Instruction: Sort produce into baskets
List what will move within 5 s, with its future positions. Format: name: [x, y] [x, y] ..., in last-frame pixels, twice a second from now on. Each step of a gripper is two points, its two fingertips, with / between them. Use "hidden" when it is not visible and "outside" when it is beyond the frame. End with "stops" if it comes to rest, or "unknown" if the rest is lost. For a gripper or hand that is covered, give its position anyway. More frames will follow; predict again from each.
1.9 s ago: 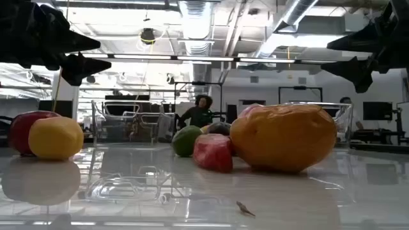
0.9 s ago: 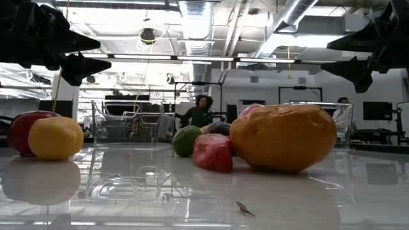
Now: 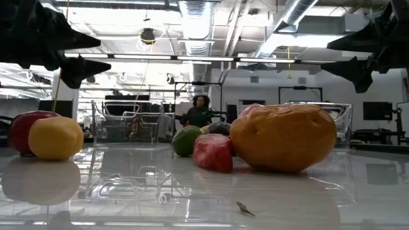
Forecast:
yellow lemon: [56, 138] [56, 138] [56, 138] [56, 138] [56, 138] [56, 138] [53, 138] [72, 137] [144, 81] [144, 115] [144, 135]
robot's left gripper: [109, 68]/[100, 47] [109, 74]/[107, 48] [109, 73]/[106, 47] [113, 58]/[104, 33] [114, 67]/[89, 39] [108, 83]/[70, 68] [79, 140]/[22, 154] [87, 140]/[56, 150] [146, 90]/[138, 91] [136, 90]/[141, 94] [120, 68]/[114, 62]
robot's right gripper: [326, 49]/[321, 69] [326, 49]/[321, 69] [325, 37]/[320, 60] [329, 35]/[321, 56] [327, 37]/[319, 53] [324, 47]/[315, 62] [324, 46]/[315, 61] [322, 47]/[314, 62] [315, 52]/[312, 66] [315, 35]/[309, 54] [317, 17]/[310, 38]

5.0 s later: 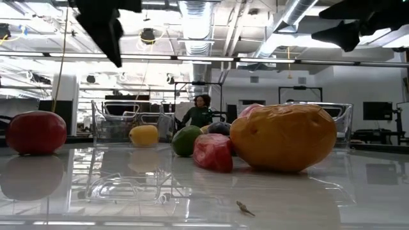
dark red apple: [36, 133] [36, 133] [36, 133] [88, 101] [129, 82] [139, 101] [132, 132] stops
robot's left gripper: [120, 68]/[114, 62] [74, 85]/[59, 79] [43, 127]/[15, 130] [54, 127]/[39, 128] [142, 72]/[144, 70] [138, 81]/[145, 86] [120, 74]/[116, 53] outside outside outside [1, 138]/outside
robot's right gripper: [317, 17]/[310, 38] [314, 16]/[308, 36] [312, 18]/[306, 38] [309, 22]/[303, 41] [309, 22]/[303, 40] [310, 24]/[304, 43] [311, 25]/[305, 44] [312, 7]/[305, 26] outside/[304, 19] [314, 3]/[305, 23] [314, 5]/[305, 24]

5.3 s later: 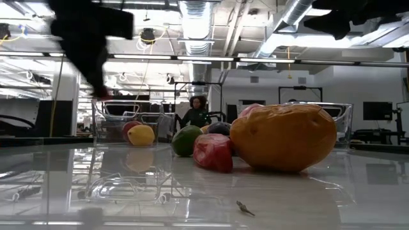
small strawberry: [102, 95] [136, 97] [132, 111] [119, 128] [112, 139] stops
pale beige vegetable: [210, 133] [210, 133] [210, 133] [210, 133] [213, 126] [222, 107] [232, 89] [259, 84] [289, 92] hidden hidden
robot's left gripper: [105, 97]/[104, 97] [137, 89]/[141, 90] [160, 81]/[169, 75] [190, 106]/[195, 106] [184, 135]/[188, 140] [180, 142]/[183, 144] [208, 102]/[212, 101] [263, 74]/[269, 71] [282, 94]/[289, 92] [275, 88]/[289, 83] [241, 67]/[249, 65]
robot's right gripper: [310, 6]/[302, 25] [304, 15]/[298, 33] [305, 17]/[298, 35] [304, 16]/[298, 34] [305, 19]/[298, 36] [305, 19]/[298, 36] [320, 9]/[312, 29] [322, 4]/[313, 25] outside/[313, 21] [323, 1]/[313, 23] [329, 4]/[316, 26]

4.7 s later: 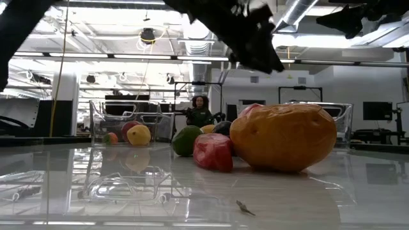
red bell pepper: [258, 129] [258, 129] [258, 129] [258, 129] [258, 129] [258, 129] [257, 129] [256, 130] [256, 130] [256, 130] [257, 115]
robot's left gripper: [269, 73]/[279, 71] [219, 56]/[226, 48] [185, 47]/[189, 41] [173, 74]/[173, 76] [190, 51]/[195, 40] [184, 42]/[190, 27] [182, 41]/[188, 24] [179, 48]/[184, 33] stops
robot's right gripper: [327, 0]/[315, 22] [313, 27]/[305, 41] [295, 56]/[306, 59] [277, 78]/[280, 85] [294, 52]/[276, 64] [286, 88]/[255, 86] [270, 129]/[245, 118] [264, 109]/[242, 102] [280, 121]/[259, 116] [274, 126]/[257, 121] [269, 112]/[253, 110]

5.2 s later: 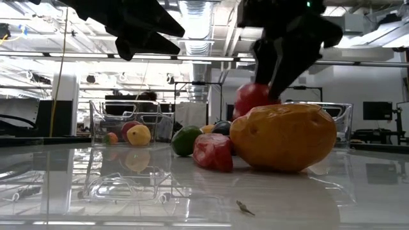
red bell pepper: [257, 107] [271, 77] [293, 77] hidden hidden hidden hidden hidden hidden hidden hidden
robot's left gripper: [178, 51]/[182, 35] [176, 55]/[180, 39] [175, 56]/[180, 40] [175, 56]/[180, 40] [175, 56]/[180, 40] [174, 58]/[179, 42] [174, 58]/[179, 42] [174, 57]/[180, 41] [174, 58]/[180, 43] stops
robot's right gripper: [270, 96]/[256, 93] [281, 71]/[272, 62] [295, 66]/[294, 57] [302, 75]/[300, 68] [291, 101]/[271, 96] [296, 140]/[276, 131] [300, 138]/[283, 132] [285, 66]/[280, 63] [288, 78]/[289, 76] [257, 76]/[253, 77] [247, 123]/[244, 117]

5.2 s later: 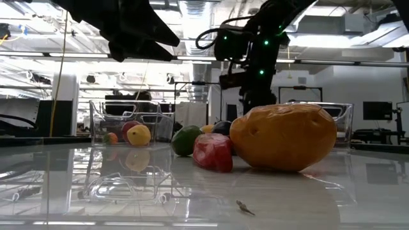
brown kiwi: hidden [247, 117] [220, 93] [186, 64] [163, 63] [156, 105] [154, 132] stops
round yellow-orange fruit: [211, 135] [211, 135] [211, 135] [211, 135] [211, 135] [211, 135] [211, 135] [211, 135] [209, 130] [184, 95] [156, 66]
robot's left gripper: [171, 57]/[177, 44] [169, 60]/[175, 49] [169, 60]/[175, 48] [150, 4]/outside outside [112, 2]/outside [112, 6]/outside [113, 7]/outside [112, 8]/outside [115, 11]/outside [115, 12]/outside
robot's right gripper: [248, 138]/[245, 130] [248, 129]/[245, 123] [253, 52]/[253, 55] [203, 34]/[206, 39] [148, 42]/[157, 49] [143, 70]/[155, 74] [185, 74]/[192, 77] [203, 125]/[211, 125] [206, 140]/[212, 139] [171, 77]/[180, 82] [142, 65]/[153, 73]

